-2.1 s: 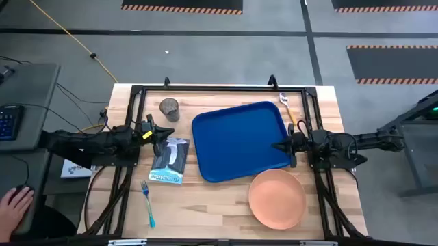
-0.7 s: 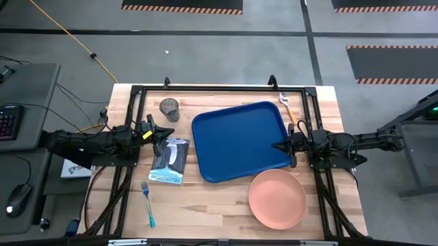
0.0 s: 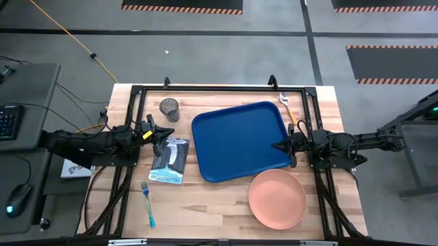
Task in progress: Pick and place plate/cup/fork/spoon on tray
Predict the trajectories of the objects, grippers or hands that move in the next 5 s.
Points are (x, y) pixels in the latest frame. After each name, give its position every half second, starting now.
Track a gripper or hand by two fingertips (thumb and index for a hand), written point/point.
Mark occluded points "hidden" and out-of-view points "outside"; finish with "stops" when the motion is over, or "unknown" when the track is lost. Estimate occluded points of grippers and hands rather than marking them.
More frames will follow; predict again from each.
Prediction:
robot's left gripper: (174, 130)/(175, 131) (174, 130)/(175, 131) (174, 130)/(175, 131) (174, 130)/(175, 131) (174, 130)/(175, 131) (174, 130)/(175, 131) (174, 128)/(174, 128) (172, 126)/(172, 126) (173, 128)/(173, 128) (176, 128)/(176, 128) (201, 138)/(201, 138)

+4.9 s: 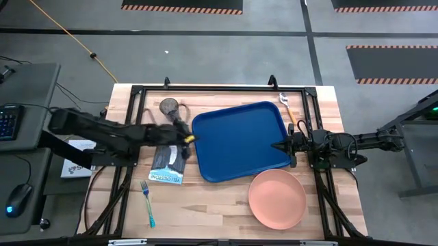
blue tray: (241, 141) (241, 141) (239, 138) (234, 132) stops
hand on the left: outside outside outside outside outside (21, 16)/(26, 14) (26, 21)/(33, 20) (25, 21)/(32, 21) outside outside outside
robot's left gripper: (199, 137)/(199, 138) (202, 126)/(202, 126) (195, 115)/(195, 115) (195, 102)/(195, 102) (201, 99)/(201, 99) (173, 98)/(175, 101) (165, 102)/(172, 110) (165, 110)/(171, 117) (165, 111)/(166, 112) (188, 103)/(188, 103) (200, 118)/(200, 118)

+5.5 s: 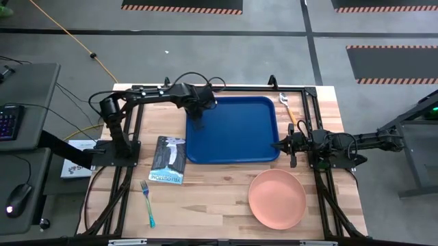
robot's left gripper: (196, 115)/(196, 115) (199, 117)/(199, 117) (199, 116)/(201, 120) (204, 105)/(206, 112) (218, 98)/(221, 106) (192, 100)/(194, 109) (186, 110)/(188, 119) stops
robot's right gripper: (271, 145)/(271, 145) (271, 145)/(271, 145) (271, 145)/(271, 145) (271, 145)/(271, 145) (271, 145)/(271, 145) (271, 145)/(271, 145) (271, 143)/(271, 143) (277, 126)/(277, 126) (278, 117)/(278, 116) (281, 109)/(290, 106) (284, 110)/(292, 108)

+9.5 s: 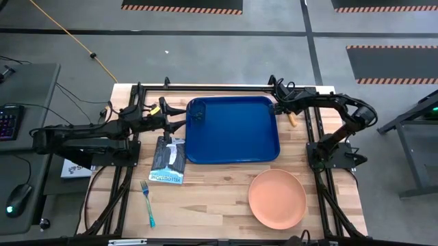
spoon with orange handle: (287, 110) (286, 111) (283, 111) (285, 107) (264, 124) stops
robot's right gripper: (280, 109)/(287, 108) (278, 111)/(285, 110) (281, 112)/(281, 112) (283, 106)/(283, 106) (263, 123)/(263, 123) (266, 127)/(266, 127) (265, 125)/(266, 125) (263, 125)/(269, 124) (260, 130)/(265, 126) (281, 173)/(283, 166) (282, 175)/(284, 168)

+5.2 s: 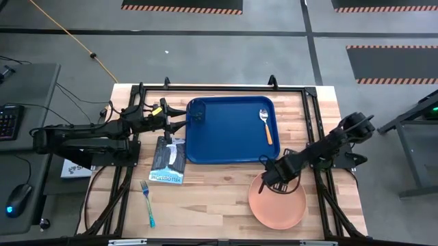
pink plate: (277, 199) (277, 199) (271, 201) (252, 182) (231, 144) (229, 133) (230, 128) stops
robot's right gripper: (282, 175)/(284, 168) (280, 175)/(281, 170) (282, 176)/(282, 176) (264, 169)/(264, 169) (254, 120)/(254, 120) (250, 122)/(250, 122) (251, 119)/(251, 119) (252, 119)/(252, 119) (248, 116)/(252, 113) (235, 119)/(238, 115) (223, 124)/(225, 121)

